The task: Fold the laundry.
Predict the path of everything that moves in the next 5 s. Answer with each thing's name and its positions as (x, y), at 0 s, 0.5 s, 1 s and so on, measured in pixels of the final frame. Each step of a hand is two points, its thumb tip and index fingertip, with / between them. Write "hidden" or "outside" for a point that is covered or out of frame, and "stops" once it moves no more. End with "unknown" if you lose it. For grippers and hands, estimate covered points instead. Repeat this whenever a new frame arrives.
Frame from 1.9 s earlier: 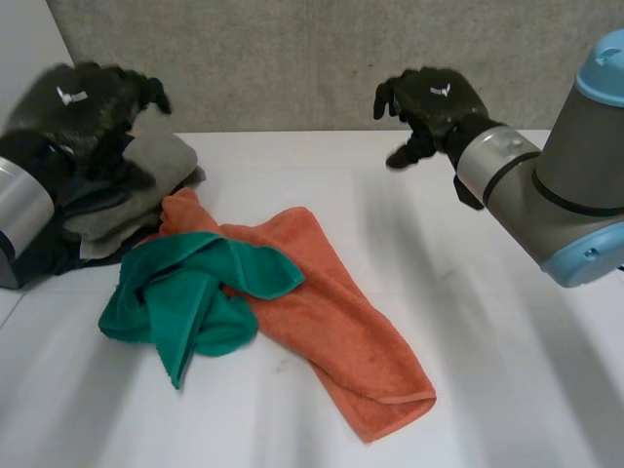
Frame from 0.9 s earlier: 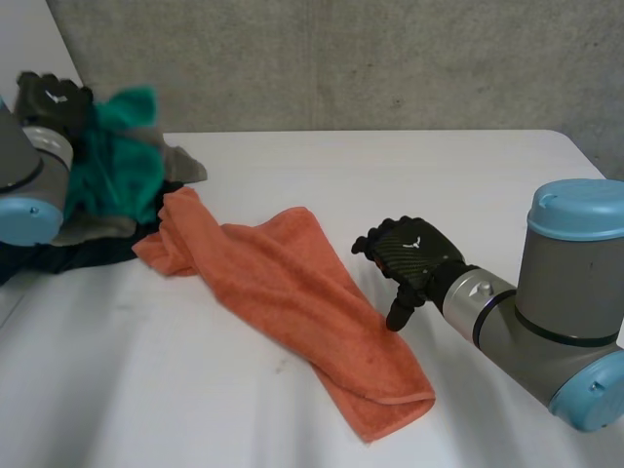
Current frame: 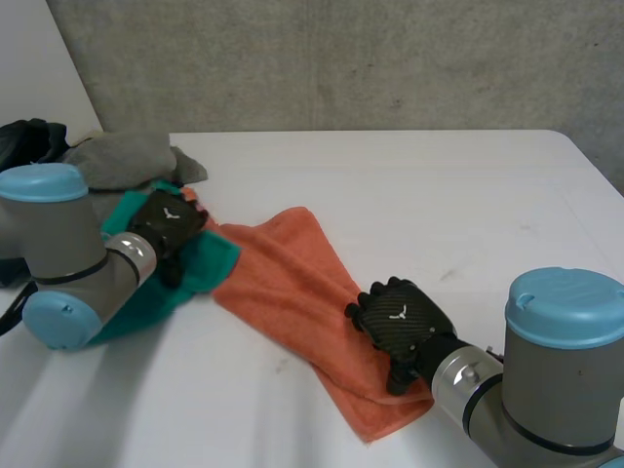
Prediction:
orange towel: (300, 304) (252, 301) (242, 302) (271, 277) (306, 269) (341, 267) (358, 253) (376, 214) (382, 215) (374, 254) (371, 255)
green towel: (151, 265) (80, 268) (71, 267) (78, 262) (95, 275) (114, 293) (114, 300) (111, 298) (112, 292) (119, 284) (103, 272)
left robot hand: (173, 283)/(203, 224) (115, 254)/(130, 216) (121, 268)/(148, 219) (126, 275)/(154, 220) (141, 268)/(166, 209) (159, 260)/(182, 195) (204, 250)/(236, 189) (227, 223)/(252, 182) (237, 233)/(261, 182) (202, 297)/(229, 225) (115, 299)/(131, 253)
right robot hand: (396, 389)/(350, 313) (394, 383)/(349, 309) (371, 430)/(319, 350) (447, 318)/(423, 281) (495, 279)/(479, 256) (528, 269)/(514, 250) (541, 256)/(526, 238) (549, 225)/(532, 206) (554, 230)/(522, 188) (520, 280)/(471, 204) (470, 296)/(429, 221)

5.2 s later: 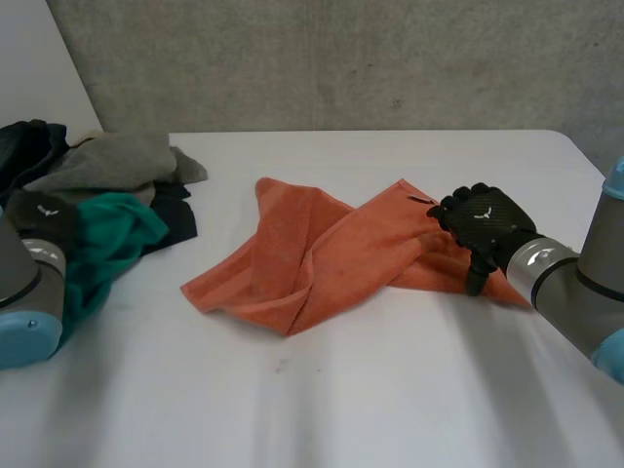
orange towel: (371, 255) (371, 255) (373, 255) (360, 225) (339, 178) (332, 189) (333, 252) (355, 258) (389, 263) (402, 141) (421, 149)
green towel: (78, 263) (91, 277) (96, 294) (94, 301) stops
left robot hand: (68, 261)/(77, 226) (129, 309)/(156, 247) (211, 324)/(239, 273) (221, 263)/(244, 224) (200, 174)/(222, 128) (225, 223)/(246, 181) (235, 329)/(254, 292) (213, 297)/(227, 260) (187, 240)/(197, 204) (157, 120)/(175, 90) (208, 194)/(222, 134)
right robot hand: (473, 291)/(431, 214) (481, 283)/(435, 209) (483, 278)/(439, 205) (469, 209)/(435, 148) (447, 104)/(426, 65) (452, 152)/(433, 116) (440, 237)/(419, 209) (463, 224)/(440, 197) (506, 221)/(478, 194) (508, 114)/(490, 82) (472, 135)/(451, 99)

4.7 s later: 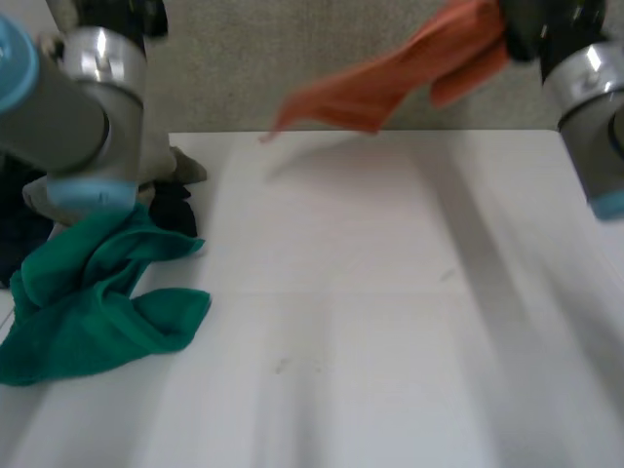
orange towel: (409, 70) (427, 193) (401, 226) (376, 260) (362, 264) (357, 250) (354, 239) (358, 234) (372, 227) (378, 240) (380, 254)
left robot hand: (138, 57)/(160, 29) (247, 272)/(257, 193) (222, 251)/(234, 193) (197, 231)/(210, 193) (189, 234)/(203, 203) (193, 254)/(207, 219) (196, 270)/(210, 233) (194, 262)/(205, 229) (185, 253)/(196, 220) (193, 250)/(207, 217) (203, 249)/(220, 216)
right robot hand: (517, 51)/(503, 16) (448, 182)/(421, 146) (460, 201)/(435, 170) (472, 221)/(450, 193) (479, 240)/(452, 204) (484, 259)/(446, 206) (483, 260)/(431, 203) (451, 236)/(422, 212) (501, 231)/(478, 215) (540, 244)/(518, 225) (565, 258)/(543, 236)

